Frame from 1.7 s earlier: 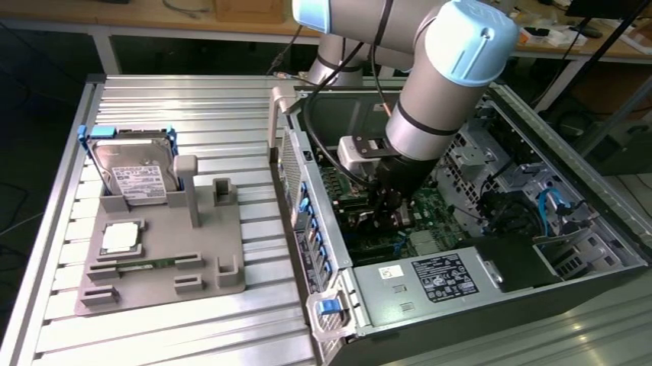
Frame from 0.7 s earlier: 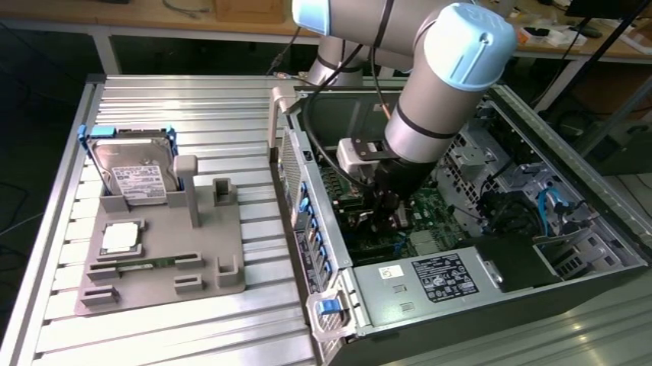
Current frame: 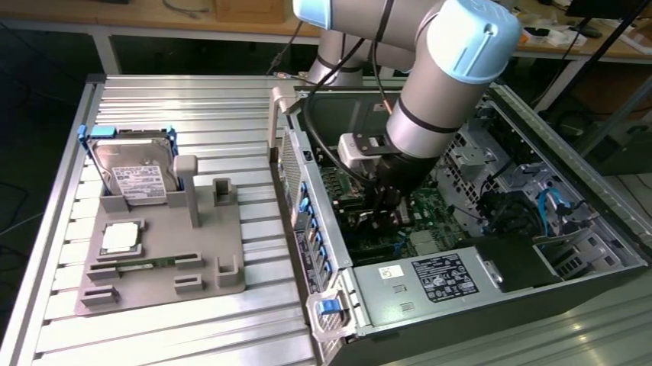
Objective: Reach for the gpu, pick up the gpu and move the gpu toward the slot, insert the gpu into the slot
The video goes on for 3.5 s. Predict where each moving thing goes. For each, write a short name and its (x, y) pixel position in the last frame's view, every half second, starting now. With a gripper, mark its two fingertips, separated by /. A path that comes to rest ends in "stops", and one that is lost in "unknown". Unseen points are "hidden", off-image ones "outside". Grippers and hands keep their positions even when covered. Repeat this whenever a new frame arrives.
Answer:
gripper: (365, 212)/(371, 228) (366, 209)/(372, 225) (368, 206)/(374, 222) (370, 202)/(376, 218) (371, 199)/(377, 216) (371, 199)/(377, 215) (373, 204)/(375, 210) (374, 207)/(374, 207)

